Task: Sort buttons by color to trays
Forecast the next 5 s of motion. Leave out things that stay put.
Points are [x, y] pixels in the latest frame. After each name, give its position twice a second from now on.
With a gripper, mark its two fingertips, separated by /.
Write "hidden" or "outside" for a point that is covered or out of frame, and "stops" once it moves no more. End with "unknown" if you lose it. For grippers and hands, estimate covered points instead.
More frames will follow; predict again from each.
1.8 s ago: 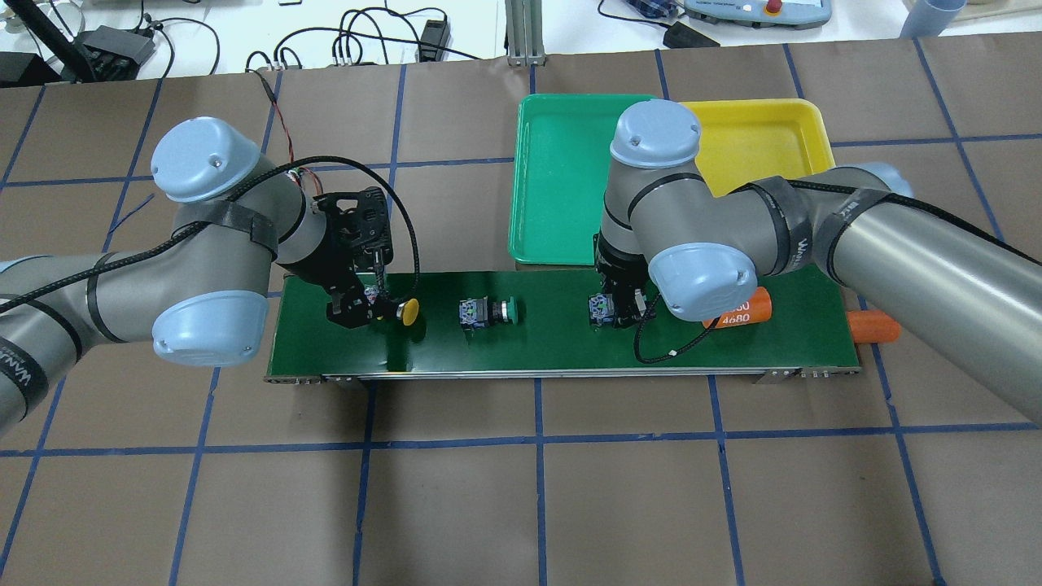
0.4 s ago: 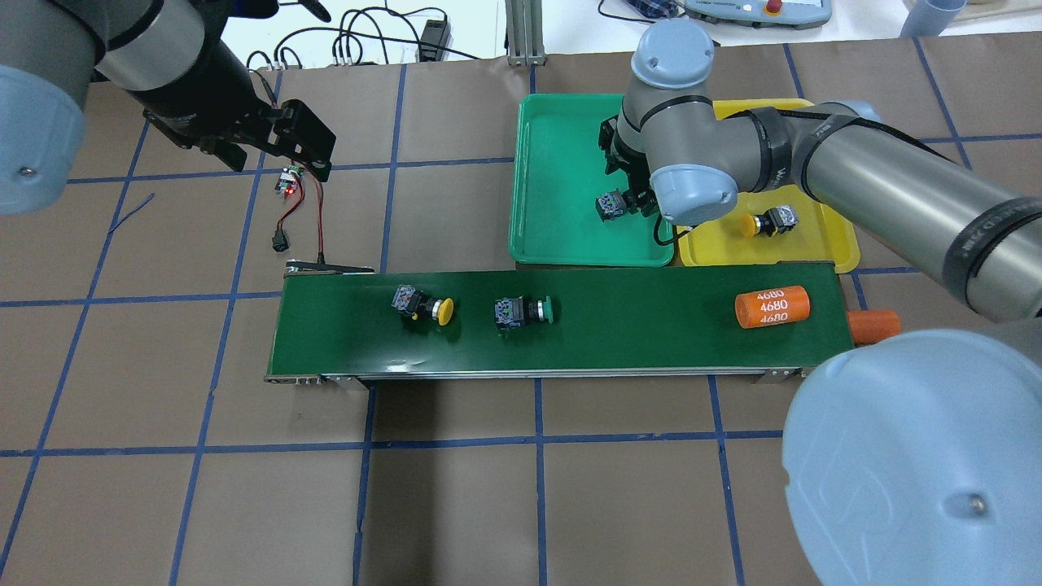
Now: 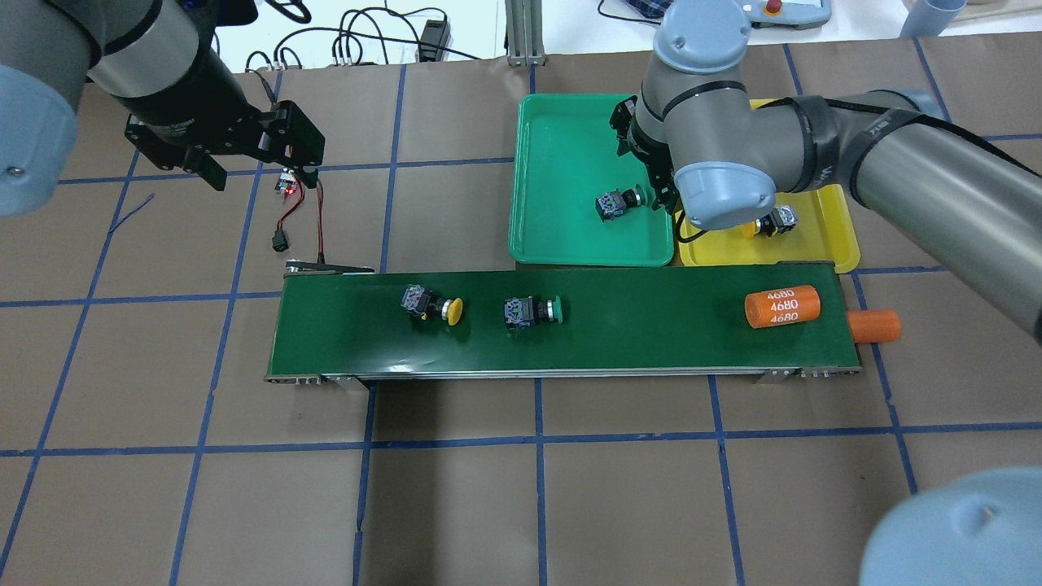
yellow push button: [431, 304] [443, 304] [455, 304] [467, 304] [478, 304] [491, 304] [502, 304] [514, 304] [525, 304] [535, 304] [547, 303]
green push button: [534, 311] [546, 311] [556, 311] [569, 311] [582, 311] [594, 311] [605, 311] [615, 311] [625, 311] [652, 285] [709, 218]
orange cylinder with white numbers: [781, 306] [795, 306] [807, 306] [820, 304] [833, 304] [847, 304] [870, 303] hidden hidden hidden [922, 280]
plain orange cylinder: [865, 327] [865, 327] [865, 327] [865, 327] [865, 327] [865, 327] [869, 341] [880, 384] [888, 416] stops
robot's left gripper: [229, 183]/[312, 181] [245, 204]/[326, 197] [246, 204]/[327, 196] [240, 202]/[321, 194] [238, 212]/[320, 204] [230, 203]/[313, 195] stops
robot's right gripper: [627, 154]/[658, 204] [673, 200]/[711, 257] [683, 243]/[712, 302] [642, 254]/[662, 313] [614, 272]/[631, 328] [607, 280]/[625, 334] [606, 282]/[623, 335] [611, 285]/[628, 338] [619, 304]/[633, 340] [629, 286]/[639, 308] [698, 208]/[714, 229]

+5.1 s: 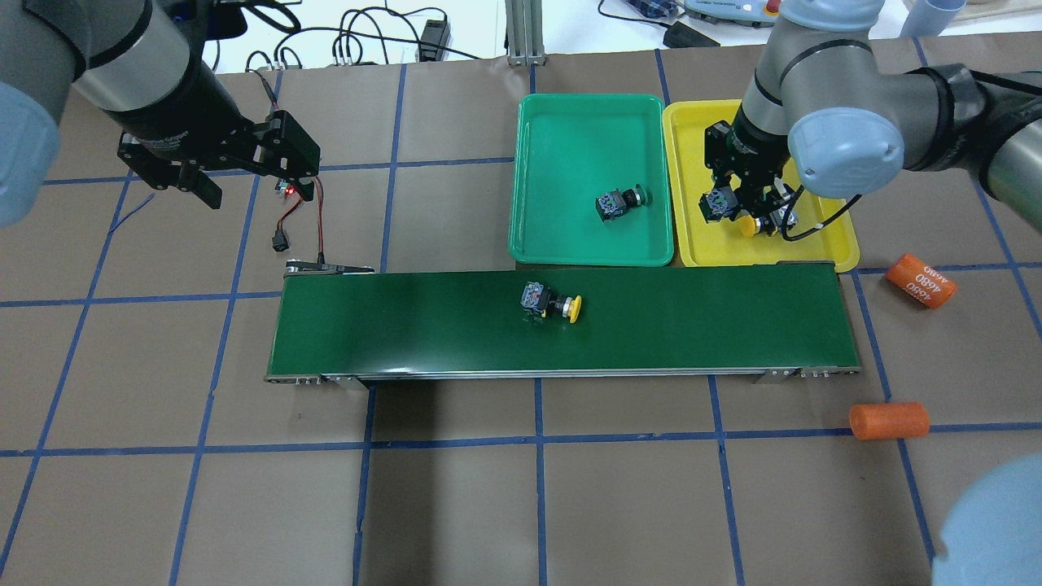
yellow push button: [550, 303] [563, 303] [577, 303] [589, 301] [602, 301] [614, 301] [628, 301] [640, 301] [653, 300] [667, 306] [685, 298]
green push button: [725, 200] [729, 193] [723, 194] [664, 199] [620, 225] stops
robot's right gripper: [717, 197]/[734, 216] [723, 190]/[739, 207] [717, 190]/[734, 206] [649, 188]/[667, 203] [611, 195]/[634, 219] [614, 176]/[651, 222] [639, 211]/[658, 265] [648, 258]/[661, 311] [648, 282]/[662, 333] [649, 299]/[666, 346] [654, 306]/[664, 328]

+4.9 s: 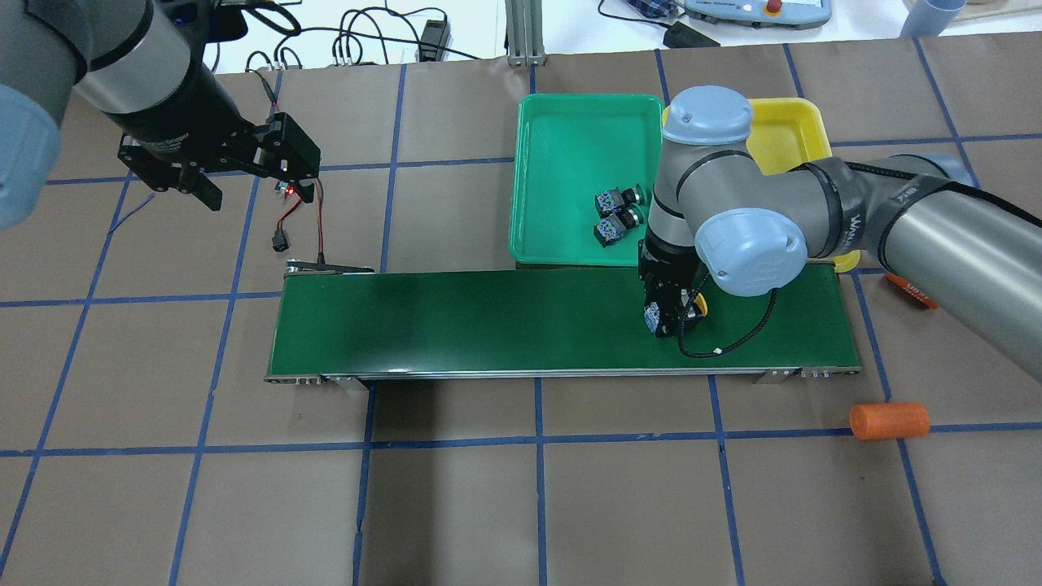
yellow push button: [676, 313] [708, 260] [740, 207] [743, 192] [734, 194] stops
robot's right gripper: [653, 311]/[663, 334] [659, 274]/[671, 296] [718, 208]/[738, 226] [729, 179]/[748, 195] [731, 141]/[779, 177] [767, 158]/[851, 183] [777, 198]/[873, 202] [770, 210]/[864, 213] [759, 223]/[853, 225] stops

